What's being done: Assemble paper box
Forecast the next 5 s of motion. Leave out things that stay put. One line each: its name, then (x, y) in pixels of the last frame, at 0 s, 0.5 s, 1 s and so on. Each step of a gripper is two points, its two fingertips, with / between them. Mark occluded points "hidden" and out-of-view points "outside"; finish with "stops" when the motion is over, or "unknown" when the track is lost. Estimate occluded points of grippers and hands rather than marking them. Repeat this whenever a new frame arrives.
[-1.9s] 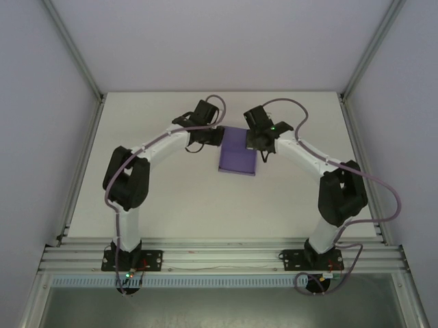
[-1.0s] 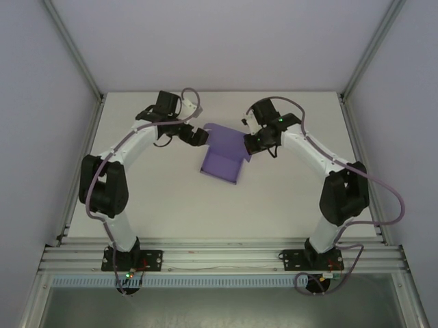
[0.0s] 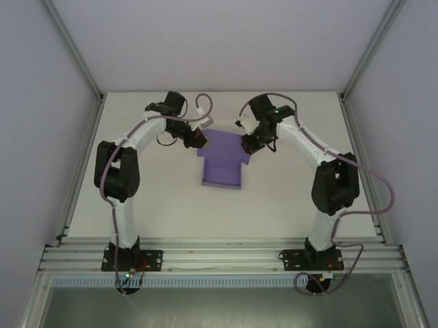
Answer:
purple paper box: (223, 159) (223, 155) (222, 151) (223, 149) (226, 152) (229, 155) (229, 163) (228, 169) (223, 166) stops
robot's left gripper: (209, 142)/(209, 143) (209, 137)/(211, 140) (208, 139)/(208, 139) (211, 130)/(212, 130) (212, 134)/(213, 134) (213, 144)/(213, 144) (215, 155)/(216, 155) (215, 165)/(217, 165) (213, 182)/(227, 188) (185, 152)/(209, 149) (208, 158)/(219, 157)
robot's right gripper: (241, 148)/(241, 148) (241, 146)/(241, 146) (242, 147)/(242, 147) (237, 139)/(238, 139) (236, 136)/(236, 136) (237, 140)/(237, 140) (240, 151)/(240, 151) (241, 159)/(241, 159) (238, 173)/(238, 173) (236, 177)/(237, 177) (236, 176)/(236, 176)

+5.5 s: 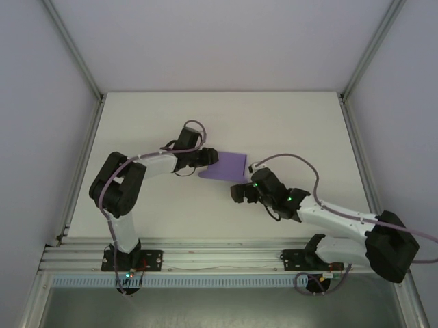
purple paper box: (227, 166) (228, 167) (227, 166) (224, 164) (224, 161) (231, 148) (241, 154) (242, 154) (241, 152) (232, 163) (229, 169)
robot's left gripper: (210, 158)/(218, 157) (212, 157)/(217, 156) (213, 155)/(216, 155) (210, 155)/(211, 155) (208, 155)/(211, 154) (203, 131)/(221, 140) (219, 144)/(226, 171) (224, 143)/(227, 161) (225, 148)/(226, 157) (217, 160)/(217, 169) (216, 166)/(216, 175)
robot's right gripper: (231, 192)/(252, 182) (235, 166)/(254, 167) (234, 166)/(245, 168) (231, 161)/(247, 166) (227, 159)/(233, 161) (235, 145)/(241, 149) (247, 147)/(252, 156) (244, 149)/(248, 158) (243, 145)/(250, 162) (272, 132)/(292, 137) (252, 151)/(266, 141)

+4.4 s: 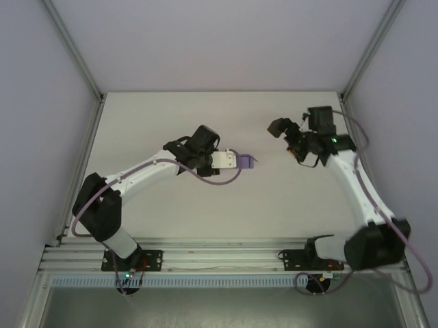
purple paper box: (233, 162) (229, 169) (226, 172) (224, 172) (223, 171) (222, 171) (221, 170) (221, 170) (224, 174) (224, 174) (229, 171)
robot's left gripper: (219, 157)/(219, 167) (216, 165)/(216, 174) (215, 169)/(215, 177) (215, 169)/(215, 176) (213, 169)/(213, 176) (212, 168)/(212, 176) (211, 167)/(212, 175) (211, 167)/(212, 175) (214, 170)/(215, 177) (214, 170)/(215, 178) (220, 155)/(223, 172)
robot's right gripper: (265, 132)/(283, 144) (257, 146)/(273, 138) (243, 163)/(250, 156) (244, 162)/(245, 161) (240, 161)/(240, 161) (237, 160)/(237, 160) (236, 160)/(236, 160) (235, 161)/(235, 161) (240, 170)/(240, 170) (241, 172)/(241, 172) (248, 173)/(248, 173)

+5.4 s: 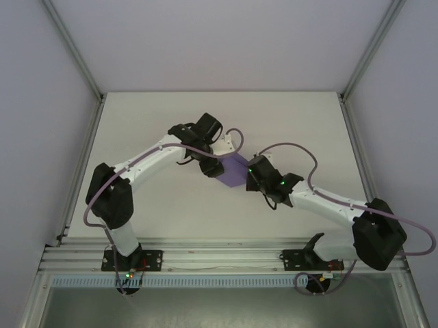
purple paper box: (231, 169) (229, 172) (226, 175) (224, 177) (225, 178) (225, 178) (227, 178) stops
robot's left gripper: (216, 154)/(221, 169) (213, 167)/(218, 176) (208, 174)/(216, 185) (206, 166)/(219, 182) (202, 163)/(211, 169) (205, 169)/(206, 170) (210, 168)/(210, 168) (212, 169)/(213, 169) (212, 170)/(212, 170) (212, 174)/(212, 174) (211, 174)/(212, 174)
robot's right gripper: (249, 178)/(249, 178) (247, 171)/(247, 171) (241, 173)/(241, 173) (241, 171)/(241, 171) (241, 172)/(241, 172) (241, 173)/(241, 173) (243, 173)/(243, 173) (245, 175)/(245, 175) stops

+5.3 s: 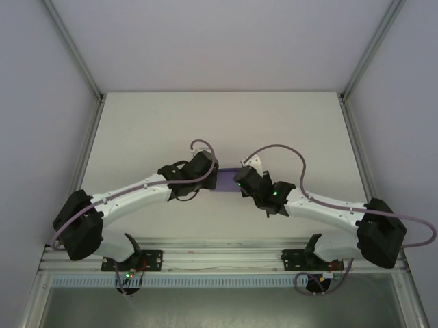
robot's left gripper: (211, 177)/(211, 177) (210, 178)/(211, 178) (212, 177)/(213, 177) (212, 177)/(213, 177) (212, 177)/(213, 178) (212, 178)/(213, 178) (212, 179)/(213, 179) (206, 181)/(213, 183) (194, 167)/(208, 169) (206, 175)/(215, 176) (209, 174)/(210, 174)
robot's right gripper: (245, 178)/(245, 178) (241, 181)/(249, 177) (243, 166)/(254, 163) (243, 169)/(252, 168) (243, 174)/(247, 173) (243, 177)/(245, 176) (243, 183)/(243, 183) (242, 181)/(242, 181) stops

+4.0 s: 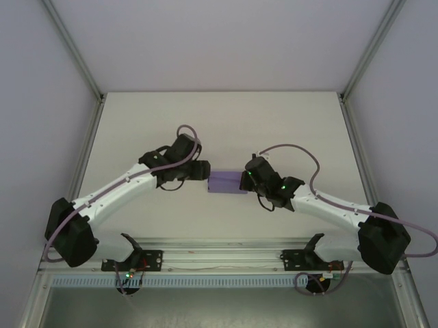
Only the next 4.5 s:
purple paper box: (228, 182) (228, 181) (227, 180) (227, 179) (227, 180) (227, 180) (229, 175) (233, 172) stops
robot's left gripper: (195, 168)/(208, 169) (205, 175)/(215, 176) (209, 174)/(210, 174) (207, 170)/(213, 170) (189, 149)/(213, 151) (161, 159)/(186, 157) (158, 162)/(182, 159) (153, 160)/(178, 157) (140, 159)/(165, 154) (121, 155)/(146, 148)
robot's right gripper: (241, 181)/(241, 181) (241, 181)/(241, 181) (241, 179)/(241, 179) (233, 177)/(240, 176) (220, 175)/(240, 160) (224, 190)/(226, 166) (228, 178)/(227, 168) (235, 182)/(232, 159) (249, 180)/(261, 157) (294, 157)/(319, 157)

